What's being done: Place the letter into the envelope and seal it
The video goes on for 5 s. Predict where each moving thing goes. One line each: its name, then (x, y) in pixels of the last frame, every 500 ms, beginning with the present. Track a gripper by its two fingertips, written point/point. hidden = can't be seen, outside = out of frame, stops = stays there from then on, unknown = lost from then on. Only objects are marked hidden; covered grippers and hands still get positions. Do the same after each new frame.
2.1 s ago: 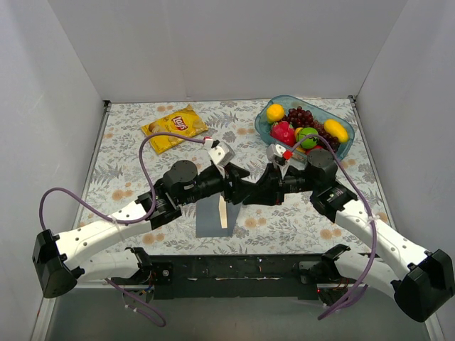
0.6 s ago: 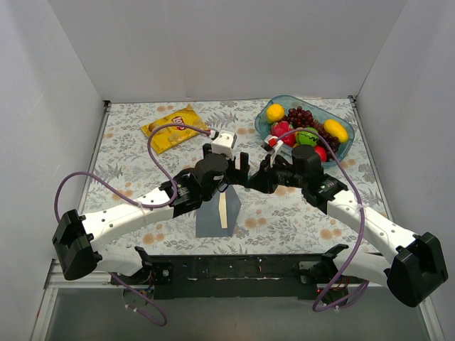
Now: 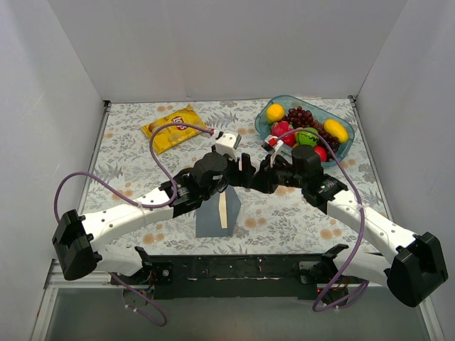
robot's left gripper: (238, 163)/(255, 168) (245, 168)/(255, 171) (249, 169)/(253, 170) (246, 167)/(250, 168) (246, 167)/(250, 168) (247, 177)/(250, 180) (231, 161)/(250, 173) (235, 160)/(252, 167) (246, 165)/(250, 167) stops

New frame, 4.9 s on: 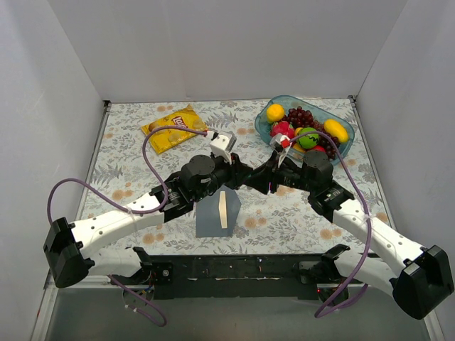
green and white glue stick: hidden hidden hidden (248, 191) hidden (251, 176) (252, 175) (252, 174) hidden hidden (250, 183)
robot's left gripper: (248, 166)/(252, 168) (248, 166)/(252, 167) (250, 173)/(253, 176) (247, 173)/(259, 196) (228, 155)/(253, 165) (224, 157)/(251, 164) (226, 152)/(254, 158) (229, 153)/(256, 159) (242, 158)/(256, 162) (250, 161)/(254, 162) (251, 172)/(254, 175)
robot's right gripper: (243, 180)/(247, 174) (243, 179)/(245, 175) (242, 187)/(243, 182) (244, 196)/(244, 191) (245, 179)/(247, 176) (246, 178)/(249, 175) (246, 175)/(249, 172) (246, 174)/(249, 170) (246, 173)/(249, 170) (247, 172)/(249, 169) (245, 185)/(245, 180)

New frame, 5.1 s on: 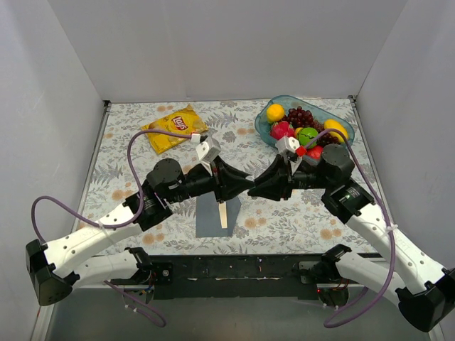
green and white glue stick: (250, 183) hidden hidden hidden (247, 165) hidden hidden hidden hidden hidden hidden
robot's left gripper: (253, 179)/(255, 183) (233, 153)/(253, 167) (237, 153)/(253, 160) (241, 151)/(252, 156) (246, 153)/(249, 155) (242, 154)/(254, 160) (249, 156)/(252, 158) (251, 169)/(254, 174) (230, 147)/(251, 157) (237, 150)/(250, 157) (242, 154)/(252, 160)
robot's right gripper: (247, 192)/(247, 186) (242, 176)/(244, 172) (243, 168)/(245, 165) (242, 167)/(244, 163) (242, 167)/(244, 164) (241, 169)/(244, 165) (241, 170)/(243, 166) (242, 184)/(241, 179) (238, 177)/(239, 173) (239, 173)/(240, 169) (239, 172)/(241, 168)

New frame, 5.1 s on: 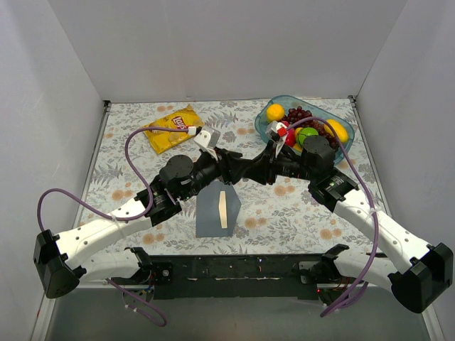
green and white glue stick: hidden (245, 168) (247, 184) (244, 183) (243, 173) (243, 168) (243, 166) hidden hidden (244, 164) (245, 165)
robot's left gripper: (243, 155)/(252, 160) (245, 156)/(249, 158) (253, 174)/(255, 179) (243, 175)/(245, 181) (217, 144)/(237, 157) (230, 148)/(245, 154) (239, 151)/(246, 154) (239, 151)/(249, 156) (242, 152)/(246, 154) stops
robot's right gripper: (239, 172)/(241, 168) (239, 172)/(241, 168) (242, 191)/(241, 186) (241, 192)/(240, 186) (238, 175)/(239, 171) (239, 170)/(240, 166) stops

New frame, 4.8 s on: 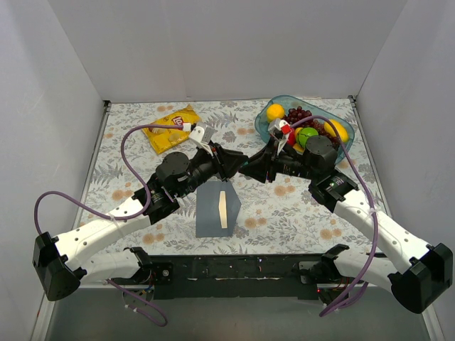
green and white glue stick: (245, 165) (245, 165) (245, 165) (247, 176) (247, 179) (246, 169) (246, 162) (245, 162) hidden hidden hidden
robot's left gripper: (244, 154)/(247, 155) (243, 154)/(246, 155) (243, 154)/(247, 155) (247, 162)/(249, 165) (246, 165)/(255, 186) (203, 143)/(225, 155) (196, 143)/(220, 151) (199, 143)/(223, 151) (228, 141)/(248, 149) (239, 151)/(253, 157) (247, 154)/(252, 156)
robot's right gripper: (238, 169)/(240, 164) (238, 169)/(240, 164) (238, 169)/(239, 167) (239, 177)/(239, 174) (241, 190)/(240, 186) (239, 171)/(239, 168) (240, 164)/(241, 164) (241, 165)/(242, 164) (237, 169)/(240, 167) (241, 166)/(243, 164) (240, 166)/(242, 163)

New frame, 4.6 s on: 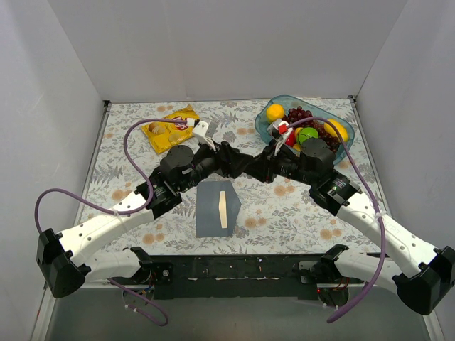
green and white glue stick: hidden hidden hidden (244, 183) (245, 162) (245, 159) hidden hidden hidden (245, 194) (245, 194)
robot's left gripper: (240, 151)/(253, 157) (248, 154)/(252, 155) (250, 172)/(251, 177) (239, 157)/(246, 181) (230, 146)/(245, 153) (236, 147)/(245, 152) (240, 149)/(246, 152) (243, 151)/(247, 153) (247, 168)/(248, 173) (250, 193)/(247, 199) (248, 177)/(243, 203)
robot's right gripper: (241, 166)/(243, 164) (240, 166)/(242, 163) (239, 185)/(239, 181) (236, 185)/(236, 181) (238, 164)/(239, 161) (237, 162)/(239, 160) (235, 163)/(236, 160) (234, 164)/(236, 161) (235, 181)/(235, 177) (241, 205)/(239, 200) (241, 202)/(239, 197)

